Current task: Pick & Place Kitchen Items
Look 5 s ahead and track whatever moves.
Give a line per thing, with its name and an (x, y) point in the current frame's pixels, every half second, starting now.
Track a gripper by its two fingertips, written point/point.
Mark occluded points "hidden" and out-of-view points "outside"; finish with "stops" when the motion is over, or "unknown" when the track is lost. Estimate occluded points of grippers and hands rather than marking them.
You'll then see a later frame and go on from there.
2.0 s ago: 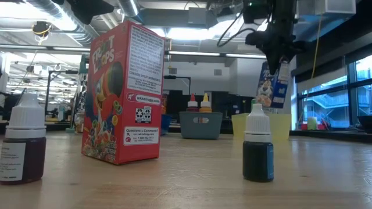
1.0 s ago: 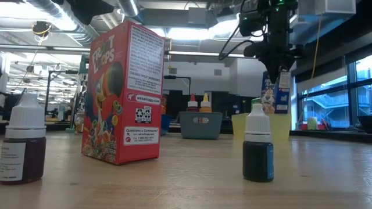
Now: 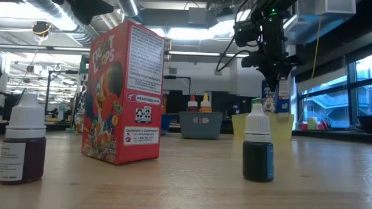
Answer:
blue Frosted Flakes cereal box: (276, 103) (276, 103) (276, 103) (275, 107) (275, 111) (274, 112) stops
robot's right gripper: (273, 91)/(279, 91) (272, 91)/(279, 91) (270, 91)/(280, 91) (270, 97)/(279, 96) (268, 100)/(277, 99) (266, 100)/(275, 99) (266, 100)/(275, 99) (267, 103)/(280, 102) (267, 103)/(279, 102) (261, 86)/(273, 86) (265, 56)/(276, 58)

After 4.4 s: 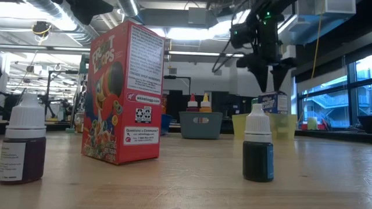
robot's left gripper: (115, 15)/outside (115, 16)/outside (115, 16)/outside (126, 9)/outside outside outside outside (134, 8)/outside (129, 4)/outside (130, 50)/(128, 37) (130, 84)/(119, 83)
robot's right gripper: (263, 92)/(275, 92) (265, 62)/(277, 63) (275, 28)/(283, 35) (332, 33)/(336, 38) (302, 36)/(303, 38) (299, 40)/(300, 41) (299, 39)/(299, 41) (295, 37)/(297, 39) (288, 40)/(291, 41) (286, 40)/(290, 42) (285, 40)/(289, 42)

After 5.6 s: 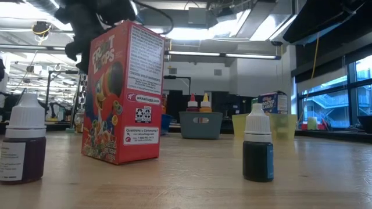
robot's left gripper: (127, 105)/(116, 102) (128, 110)/(118, 109) (127, 117)/(117, 118) (123, 136)/(112, 140) (124, 135)/(115, 139) (124, 135)/(117, 138) (124, 135)/(120, 137) (127, 121)/(123, 123) (127, 95)/(123, 97) (136, 88)/(135, 87) (151, 96)/(150, 94)

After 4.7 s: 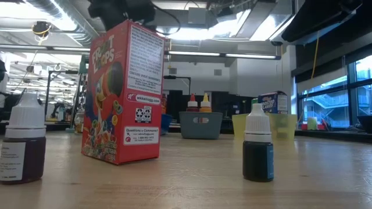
robot's left gripper: (145, 88)/(144, 86) (150, 104)/(150, 103) (150, 109)/(150, 108) (145, 110)/(146, 110) (140, 111)/(141, 111) (140, 112)/(141, 111) (142, 110)/(143, 110) (141, 110)/(142, 110) (138, 110)/(141, 111) (137, 117)/(142, 118) (137, 117)/(142, 118)

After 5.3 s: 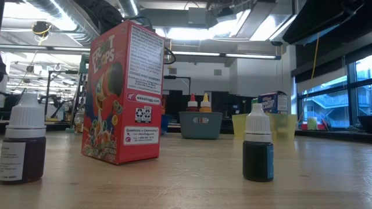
robot's left gripper: (136, 117)/(142, 118) (134, 117)/(140, 118) (142, 105)/(148, 105) (146, 67)/(151, 63) (135, 52)/(136, 44) stops
robot's right gripper: (284, 40)/(288, 43) (284, 40)/(288, 43) (284, 40)/(288, 43) (286, 41)/(290, 45) (350, 76)/(355, 78) outside outside outside outside outside outside

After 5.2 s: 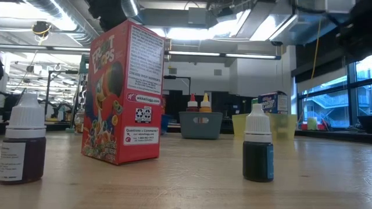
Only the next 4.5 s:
robot's right gripper: outside outside outside outside outside outside outside outside outside (299, 45)/(298, 49)

